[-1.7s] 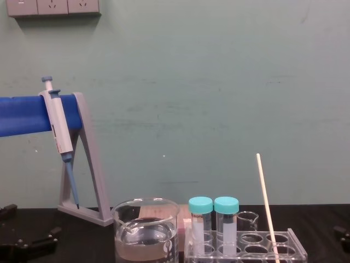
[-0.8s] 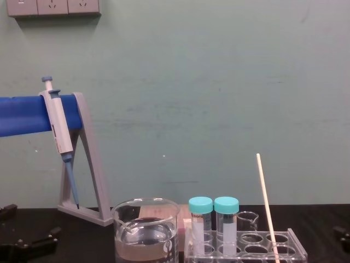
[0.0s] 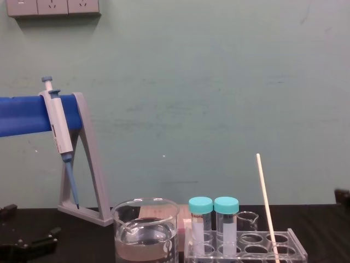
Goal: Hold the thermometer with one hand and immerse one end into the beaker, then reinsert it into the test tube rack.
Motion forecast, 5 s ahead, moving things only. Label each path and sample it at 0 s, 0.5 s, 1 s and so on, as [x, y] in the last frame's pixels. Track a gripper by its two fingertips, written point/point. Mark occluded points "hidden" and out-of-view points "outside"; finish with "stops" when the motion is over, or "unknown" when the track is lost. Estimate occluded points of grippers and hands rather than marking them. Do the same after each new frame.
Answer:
white rod thermometer: [270, 221] [270, 221] [270, 221] [270, 221] [270, 221] [270, 221] [269, 221] [268, 219] [270, 213] [273, 207] [275, 171]
right gripper: [337, 196]/[349, 200] [313, 177]/[333, 190] [289, 165]/[314, 183] [262, 177]/[289, 191] [248, 181]/[275, 193] [242, 182]/[266, 192] [245, 183]/[260, 190] [252, 186]/[257, 188] [258, 181]/[262, 182] [263, 175]/[267, 176] [267, 139]/[270, 140]

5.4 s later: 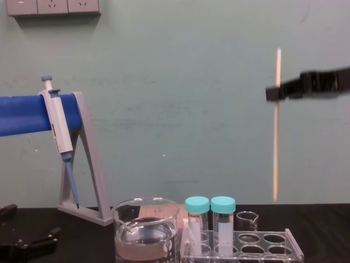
white rod thermometer: [277, 125] [229, 79] [174, 94] [151, 138] [144, 173] [145, 183] stops
right gripper: [269, 94]/[272, 95] [221, 47]/[226, 49] [166, 62]/[169, 63] [141, 111]/[145, 109] [134, 147]/[137, 144] [135, 156]/[138, 153] stops

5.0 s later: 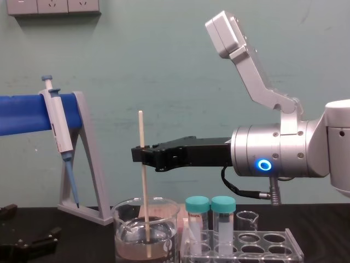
white rod thermometer: [145, 183] [145, 183] [145, 183] [145, 183] [145, 183] [145, 183] [145, 183] [145, 183] [150, 160] [179, 70] [224, 94]
right gripper: [134, 155]/[138, 152] [134, 155]/[138, 152] [134, 155]/[138, 152] [134, 155]/[138, 152] [134, 155]/[138, 152] [134, 155]/[138, 152] [134, 155]/[138, 152] [134, 155]/[138, 152] [141, 133]/[144, 131] [172, 41]/[176, 41] [216, 65]/[221, 65]

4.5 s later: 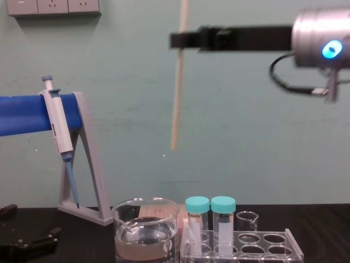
white rod thermometer: [179, 70] [224, 94] [269, 118] [284, 129] [280, 139] [274, 156] [273, 170] [274, 185] [276, 200] [272, 208] [266, 210]
right gripper: [172, 41]/[176, 41] [216, 65]/[221, 65] [260, 90]/[265, 89] [275, 101]/[279, 100] [270, 111]/[275, 110] [265, 129]/[269, 127] [263, 143]/[268, 141] [265, 158]/[269, 156] [266, 174]/[271, 171] [263, 181]/[275, 177] [256, 184]/[282, 175]

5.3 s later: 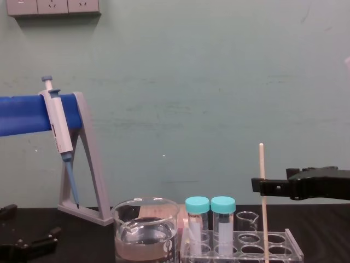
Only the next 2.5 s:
white rod thermometer: [265, 211] [266, 212] [272, 219] [275, 221] stops
right gripper: [254, 185]/[288, 174] [256, 191]/[292, 179] [262, 200]/[297, 188] [278, 184]/[314, 173] [320, 189]/[344, 179] [321, 224]/[349, 212]

